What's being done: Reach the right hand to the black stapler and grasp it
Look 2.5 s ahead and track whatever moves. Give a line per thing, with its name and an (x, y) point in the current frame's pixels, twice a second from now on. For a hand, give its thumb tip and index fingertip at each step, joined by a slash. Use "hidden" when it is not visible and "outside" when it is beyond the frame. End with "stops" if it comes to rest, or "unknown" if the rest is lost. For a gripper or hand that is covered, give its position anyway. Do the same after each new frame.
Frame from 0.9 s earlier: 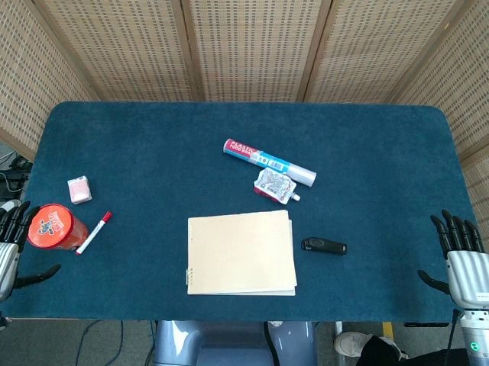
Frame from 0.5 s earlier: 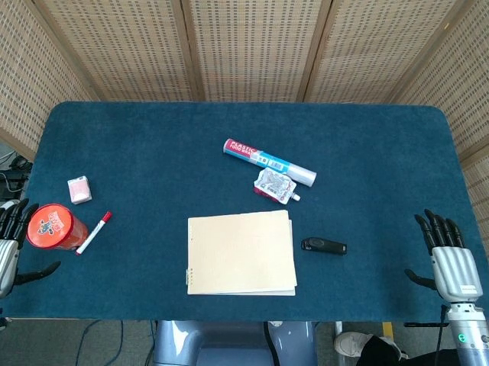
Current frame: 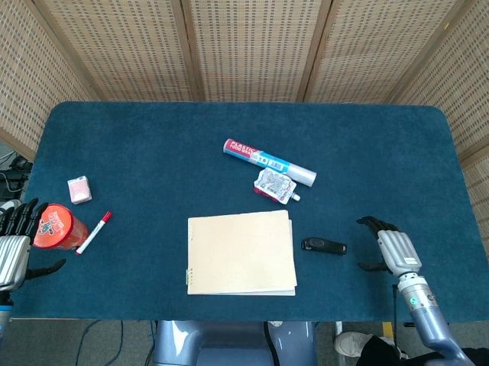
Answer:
black stapler: (324, 246) (324, 246) (323, 246) (319, 247) (289, 229) (253, 236)
left robot hand: (66, 260)/(47, 204) (64, 256)/(46, 200) (62, 255)/(42, 199) (61, 255)/(41, 199) (60, 253)/(39, 197) (57, 252)/(35, 196)
right robot hand: (358, 264)/(357, 221) (333, 264)/(329, 232) (329, 259)/(326, 238) (326, 259)/(322, 239) (297, 240)/(292, 221) (260, 246)/(253, 226)

